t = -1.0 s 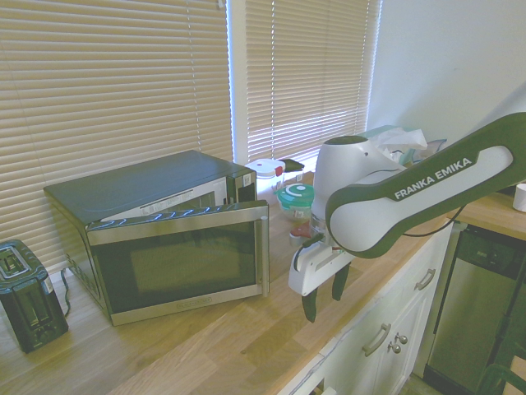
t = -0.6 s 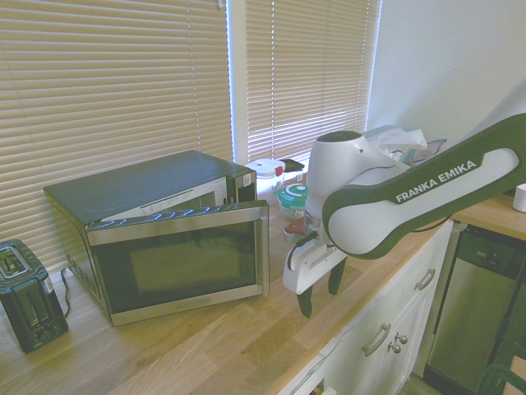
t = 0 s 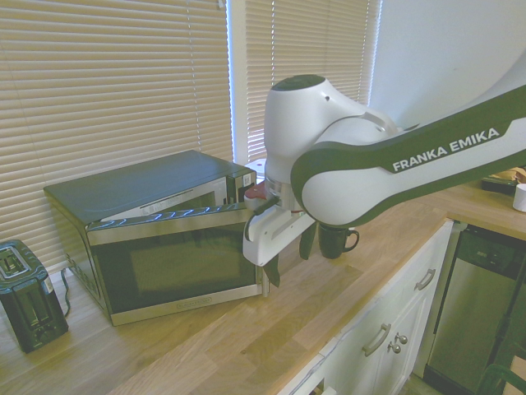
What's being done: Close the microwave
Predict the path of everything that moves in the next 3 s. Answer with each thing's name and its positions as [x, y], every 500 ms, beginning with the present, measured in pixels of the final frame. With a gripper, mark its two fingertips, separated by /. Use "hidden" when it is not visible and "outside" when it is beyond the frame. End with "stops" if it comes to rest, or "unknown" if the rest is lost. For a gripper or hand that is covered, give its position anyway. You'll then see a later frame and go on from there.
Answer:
microwave door: [182, 262] [182, 262] [182, 262] [176, 254] [170, 246] stops
robot gripper: [277, 286]/[305, 259] [256, 282]/[286, 253] [231, 263]/[263, 239] [213, 245]/[243, 225] [196, 227]/[224, 211] [199, 228]/[228, 211] [201, 229]/[231, 211]

